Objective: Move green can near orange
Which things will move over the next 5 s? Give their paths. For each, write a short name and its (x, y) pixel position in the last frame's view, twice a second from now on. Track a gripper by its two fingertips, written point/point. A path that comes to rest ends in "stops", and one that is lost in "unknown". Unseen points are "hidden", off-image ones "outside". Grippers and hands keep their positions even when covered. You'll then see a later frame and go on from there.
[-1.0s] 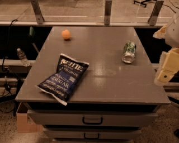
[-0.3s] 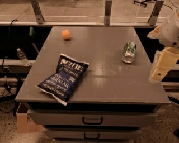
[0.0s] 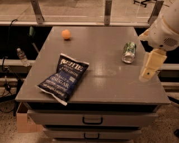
green can: (129, 53) (129, 53) (129, 53) (129, 53) (129, 53) (129, 52) (128, 52) (127, 48) (126, 45) (117, 41) (108, 38)
robot gripper: (143, 79)/(139, 38) (137, 69)/(141, 34) (131, 62)/(141, 35) (126, 57)/(140, 38) (120, 52)/(139, 41) (117, 54)/(138, 47) (118, 57)/(136, 52) (120, 54)/(134, 49) (122, 52)/(132, 45) (113, 49)/(123, 42) (105, 46)/(114, 39)

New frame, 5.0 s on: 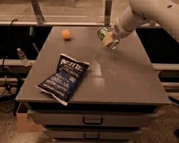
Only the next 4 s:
green can: (108, 38) (94, 34) (79, 30) (77, 33) (77, 35) (78, 36) stops
robot gripper: (105, 46)/(114, 39) (91, 42)/(100, 35) (77, 38)/(85, 31) (75, 41)/(83, 34) (75, 42)/(83, 35) (76, 43)/(84, 36) (76, 44)/(85, 37) (73, 44)/(88, 34) (74, 41)/(94, 30)

